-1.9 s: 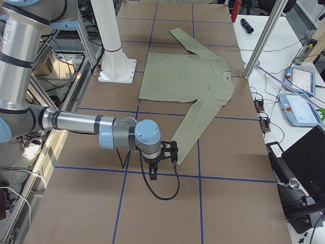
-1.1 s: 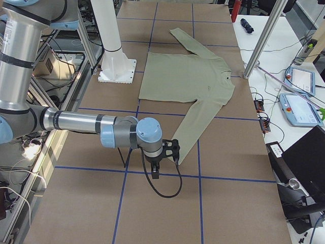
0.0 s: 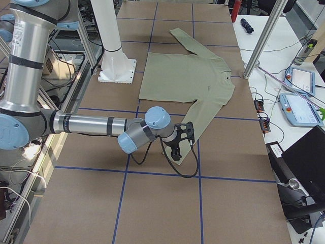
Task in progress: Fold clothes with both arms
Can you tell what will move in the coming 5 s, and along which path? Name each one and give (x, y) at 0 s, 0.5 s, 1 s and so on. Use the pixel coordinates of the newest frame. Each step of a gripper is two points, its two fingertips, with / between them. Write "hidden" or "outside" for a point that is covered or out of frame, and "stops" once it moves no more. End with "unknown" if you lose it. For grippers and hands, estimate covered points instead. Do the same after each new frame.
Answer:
robot's right gripper: (179, 140)/(180, 157) (178, 143)/(178, 158) (179, 150)/(180, 161) (181, 154)/(181, 164) (181, 155)/(182, 166) (179, 155)/(180, 165) (178, 157)/(179, 165) (179, 159)/(179, 163) (181, 155)/(181, 156) (185, 129)/(185, 129) (195, 86)/(195, 87)

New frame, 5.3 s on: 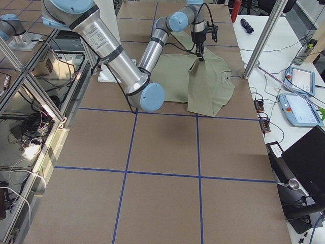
robot's left gripper: outside outside outside outside outside outside (188, 3)/(182, 6) (182, 16)/(177, 20) (176, 25)/(171, 30) (173, 29)/(168, 33) (171, 32)/(170, 32)
robot's right gripper: (201, 64)/(200, 65) (204, 47)/(204, 47) (199, 47)/(199, 47) (199, 44)/(199, 45) (201, 37)/(199, 41) (206, 32)/(203, 38) (213, 43)/(211, 51) (207, 65)/(208, 76) (196, 89)/(199, 101) (193, 93)/(196, 105) (193, 93)/(196, 105)

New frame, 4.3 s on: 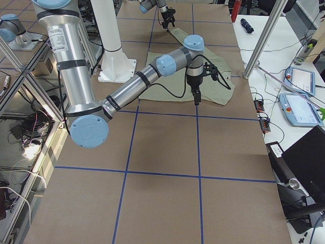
robot's left gripper: (174, 28)/(168, 32) (172, 31)/(169, 33) (171, 31)/(171, 32) (178, 31)/(178, 31) (193, 39)/(193, 39) (205, 49)/(204, 49) (198, 63)/(198, 63) (186, 74)/(185, 74) (183, 74)/(180, 76) (186, 68)/(178, 71) (192, 49)/(185, 53)
robot's right gripper: (193, 93)/(197, 105) (193, 93)/(196, 105) (193, 93)/(196, 105) (191, 97)/(194, 110) (190, 101)/(193, 114) (191, 102)/(193, 115) (191, 102)/(193, 115) (191, 102)/(193, 115) (192, 102)/(194, 115) (194, 95)/(197, 108) (193, 79)/(195, 90)

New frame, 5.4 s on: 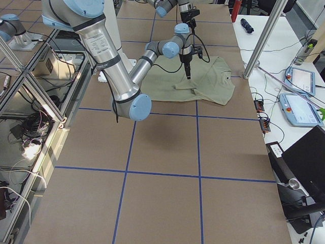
robot's left gripper: (194, 36)/(186, 40) (192, 33)/(185, 37) (192, 33)/(184, 36) (192, 33)/(184, 37) (192, 33)/(184, 37) (191, 33)/(184, 37) (191, 34)/(184, 37) (191, 34)/(184, 37) (191, 34)/(184, 37) (191, 34)/(184, 37) (186, 34)/(180, 38)
robot's right gripper: (188, 71)/(189, 80) (188, 73)/(189, 78) (186, 76)/(187, 79) (186, 78)/(187, 80) (187, 79)/(187, 82) (187, 81)/(187, 81) (186, 83)/(186, 83) (188, 89)/(188, 89) (191, 92)/(191, 92) (190, 84)/(193, 88) (178, 74)/(177, 83)

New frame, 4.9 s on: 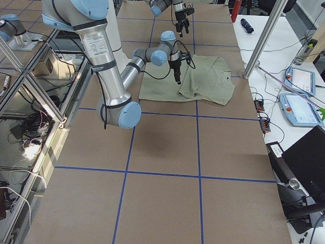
robot's left gripper: (189, 34)/(183, 38) (175, 34)/(171, 37) (157, 42)/(157, 45) (150, 50)/(150, 53) (149, 51)/(150, 54) (149, 52)/(150, 54) (149, 53)/(149, 55) (149, 54)/(149, 55) (149, 54)/(149, 54) (149, 53)/(149, 53) (149, 50)/(149, 50)
robot's right gripper: (181, 76)/(182, 84) (166, 72)/(163, 82) (151, 74)/(146, 84) (150, 74)/(145, 85) (150, 75)/(145, 85) (150, 75)/(145, 85) (150, 75)/(145, 85) (150, 75)/(145, 86) (150, 75)/(145, 86) (150, 78)/(145, 88) (149, 84)/(143, 91)

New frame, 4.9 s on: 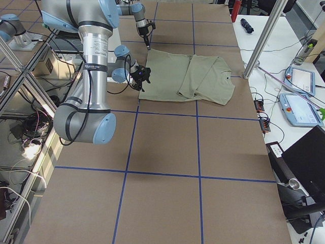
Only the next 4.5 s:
olive green long-sleeve shirt: (187, 78) (187, 78) (186, 78) (186, 78) (186, 78) (186, 78) (186, 77) (182, 76) (177, 76) (177, 76)
robot's left gripper: (149, 50)/(149, 50) (150, 49)/(150, 49) (150, 49)/(150, 49) (150, 48)/(150, 49) (150, 48)/(150, 49) (150, 48)/(150, 49) (150, 48)/(150, 48) (147, 38)/(147, 38) (139, 23)/(139, 23) (159, 34)/(159, 34)
robot's right gripper: (149, 84)/(144, 91) (147, 88)/(141, 95) (145, 91)/(140, 98) (144, 93)/(139, 99) (143, 94)/(139, 100) (143, 96)/(140, 100) (142, 96)/(141, 97) (132, 79)/(132, 80) (130, 68)/(129, 69) (151, 67)/(150, 67)

